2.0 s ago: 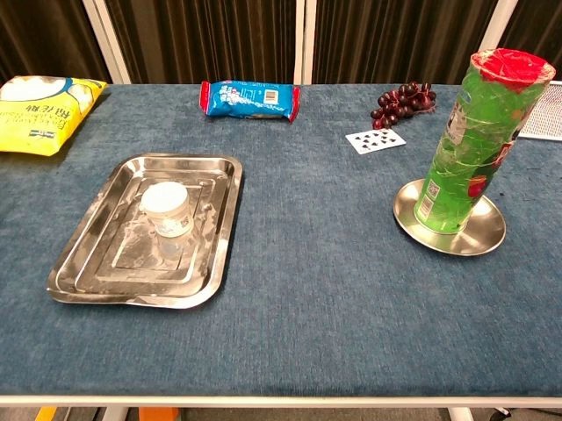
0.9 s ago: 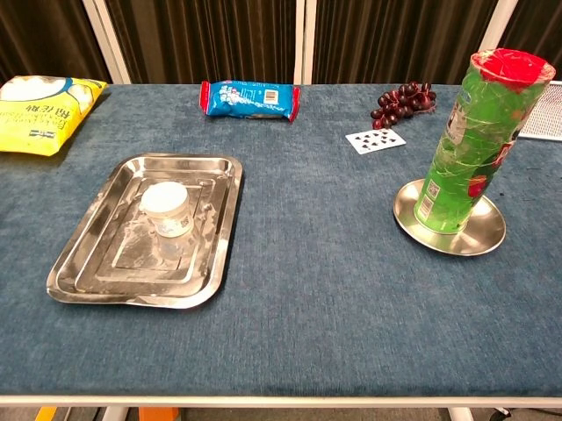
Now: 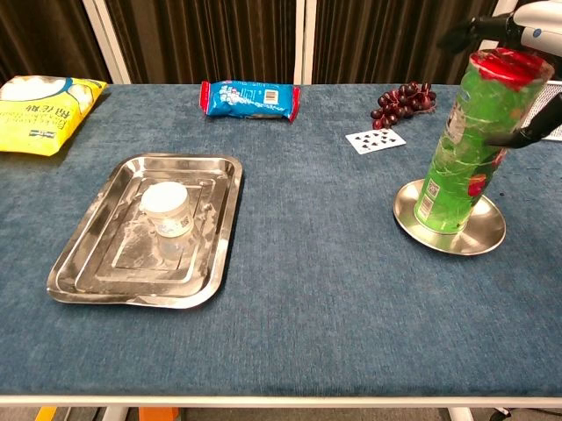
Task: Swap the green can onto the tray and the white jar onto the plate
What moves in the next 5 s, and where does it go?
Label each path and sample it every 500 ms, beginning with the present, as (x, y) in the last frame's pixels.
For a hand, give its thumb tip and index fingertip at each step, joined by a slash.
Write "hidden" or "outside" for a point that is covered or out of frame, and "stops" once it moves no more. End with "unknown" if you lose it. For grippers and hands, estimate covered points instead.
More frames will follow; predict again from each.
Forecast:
green Pringles can: (476, 142) (479, 121) (390, 86) (299, 102) (285, 115) (278, 118) stops
small white jar: (168, 209) (168, 209) (168, 209) (168, 209) (168, 209) (168, 209) (168, 209) (168, 209) (168, 209) (163, 212) (199, 207)
left robot hand: outside outside outside outside outside outside (21, 221)/(61, 131) (129, 221)/(177, 146) (145, 233)/(187, 178) (155, 232)/(186, 195) (188, 231)/(225, 190)
right robot hand: (486, 141)/(441, 45) (488, 111)/(465, 58) (399, 70)/(377, 18) (297, 92)/(267, 40) (293, 98)/(259, 45) (337, 61)/(323, 0) outside outside outside outside outside

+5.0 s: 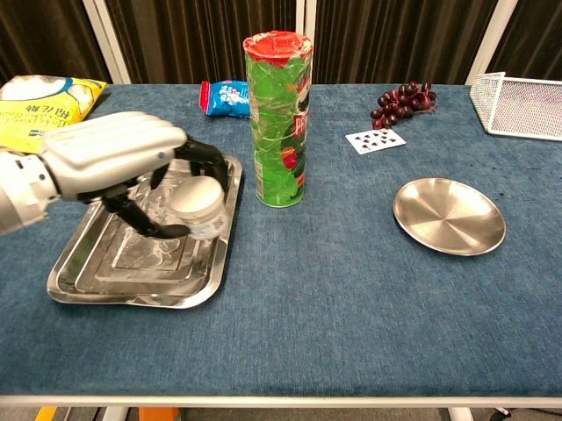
green Pringles can: (278, 118) (278, 118) (278, 118) (278, 118) (278, 118) (278, 118) (278, 118) (278, 118) (271, 92) (195, 104) (168, 115)
small white jar: (199, 207) (306, 241) (326, 257) (330, 261) stops
left robot hand: (188, 231)/(225, 190) (293, 265)/(335, 225) (299, 270)/(349, 225) (220, 201)/(270, 139) (127, 87)/(165, 17) (215, 76)/(263, 2) (265, 98)/(326, 11) (263, 101)/(314, 50) (256, 71)/(301, 18) (173, 84)/(208, 26) (142, 93)/(191, 23)

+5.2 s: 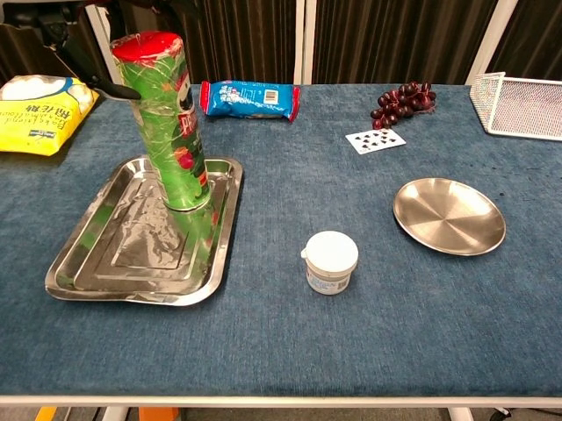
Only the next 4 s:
small white jar: (330, 261) (330, 261) (330, 261) (330, 261) (331, 260) (368, 229) (450, 180) (460, 201) (450, 207)
left robot hand: (140, 96)/(198, 19) (41, 64)/(57, 0) outside outside outside outside outside outside outside
right robot hand: outside outside (518, 214)/(450, 82) (385, 283)/(302, 180) (340, 297)/(280, 229) (366, 256)/(338, 224) (444, 203)/(423, 173) (468, 221)/(433, 164) (509, 147)/(504, 71)

